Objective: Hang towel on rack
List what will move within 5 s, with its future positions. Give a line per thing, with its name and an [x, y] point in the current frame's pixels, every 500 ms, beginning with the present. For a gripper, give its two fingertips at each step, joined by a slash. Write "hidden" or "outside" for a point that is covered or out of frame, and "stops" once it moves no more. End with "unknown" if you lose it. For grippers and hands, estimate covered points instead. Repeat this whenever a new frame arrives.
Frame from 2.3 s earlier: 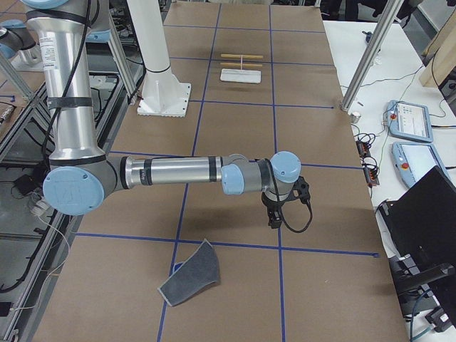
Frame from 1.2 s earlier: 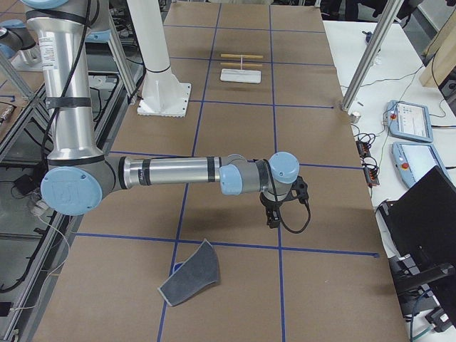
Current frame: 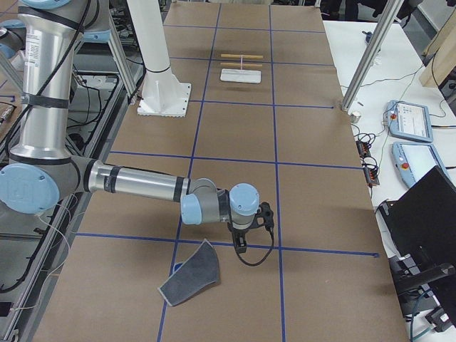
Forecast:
grey towel: [192, 274] [192, 274] [192, 274] [195, 272] [224, 250] [253, 229] [278, 201] [290, 152] [300, 108] [294, 90] [289, 75]
robot's left gripper: outside outside outside outside outside outside outside outside [286, 16]/[292, 15] [282, 36]/[290, 33] [269, 54]/[276, 50]
robot's right gripper: [235, 222]/[239, 246] [217, 257]/[220, 282] [210, 265]/[210, 291] [207, 268]/[207, 287] [211, 273]/[211, 273] [242, 238]/[242, 239] [288, 189]/[288, 189] [304, 137]/[304, 137] [303, 94]/[303, 94] [296, 72]/[296, 72] [294, 64]/[293, 64]

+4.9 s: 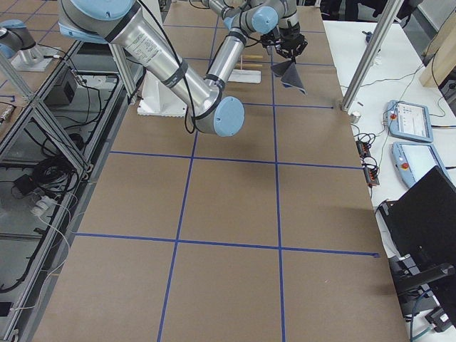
grey towel: [289, 75] [288, 73] [288, 73] [288, 72] [288, 72] [287, 71] [285, 70] [283, 69] [281, 70] [279, 75] [271, 69]
robot's left gripper: [271, 53]/[278, 49] [268, 55]/[274, 48] [268, 56]/[276, 48] [266, 59]/[276, 49] [271, 57]/[274, 49] [274, 56]/[270, 52] [275, 57]/[269, 57] [275, 59]/[269, 59] [273, 61]/[272, 61] [273, 60]/[272, 60] [268, 52]/[268, 52]
robot's right gripper: [294, 64]/[293, 64] [293, 63]/[293, 63] [293, 62]/[293, 62] [293, 61]/[293, 61] [293, 60]/[293, 60] [293, 60]/[292, 60] [289, 59]/[289, 59] [287, 56]/[286, 56] [286, 57]/[285, 57] [288, 57]/[282, 59] [291, 61]/[272, 67]

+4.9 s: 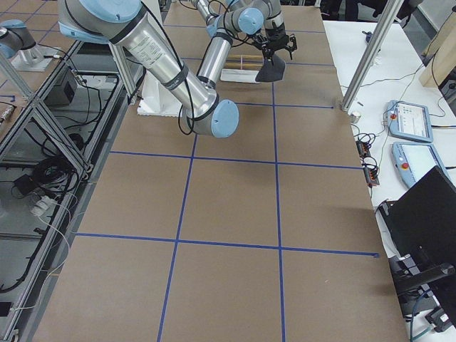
grey towel: [271, 70] [269, 67] [266, 64] [263, 61] [257, 59] [252, 57] [250, 57] [248, 56] stops
robot's left gripper: [269, 53]/[269, 54] [267, 46]/[267, 46] [265, 43]/[265, 43] [262, 41]/[262, 41] [260, 40]/[260, 40] [254, 35]/[254, 35] [250, 35]/[250, 35] [250, 39]/[250, 39] [247, 41]/[247, 41] stops
robot's right gripper: [290, 60]/[273, 65] [290, 65]/[271, 71] [290, 66]/[271, 72] [289, 68]/[270, 74] [284, 76]/[266, 84] [278, 90]/[263, 101] [274, 102]/[262, 113] [274, 104]/[261, 116] [272, 110]/[260, 122] [271, 114]/[261, 126] [272, 115]/[261, 127]

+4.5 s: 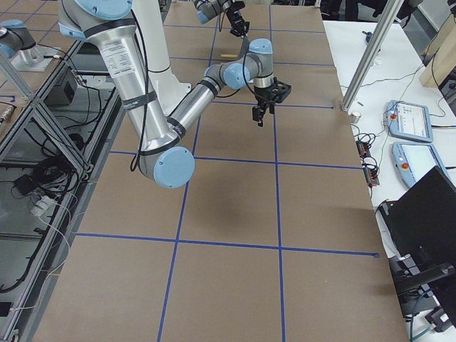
robot's left gripper: [246, 40]/[246, 40] [245, 39]/[245, 39] [249, 36]/[241, 40] [250, 34]/[238, 40] [252, 30]/[241, 36] [261, 22]/[255, 29] [267, 14]/[264, 22] [265, 9]/[264, 16] [262, 9]/[261, 15] [261, 10]/[261, 15] [262, 3]/[260, 9]
robot's right gripper: [271, 114]/[261, 126] [272, 115]/[261, 127] [272, 115]/[262, 127] [273, 115]/[262, 127] [274, 117]/[264, 129] [280, 122]/[271, 134] [282, 125]/[275, 138] [279, 144]/[278, 159] [268, 167]/[271, 186] [256, 177]/[261, 198] [254, 179]/[258, 200]

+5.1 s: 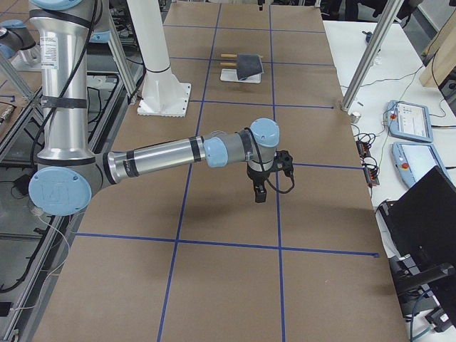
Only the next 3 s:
robot's right gripper: [253, 179]/[258, 200] [248, 183]/[254, 204] [247, 183]/[252, 204] [247, 185]/[251, 207] [247, 187]/[251, 209] stops

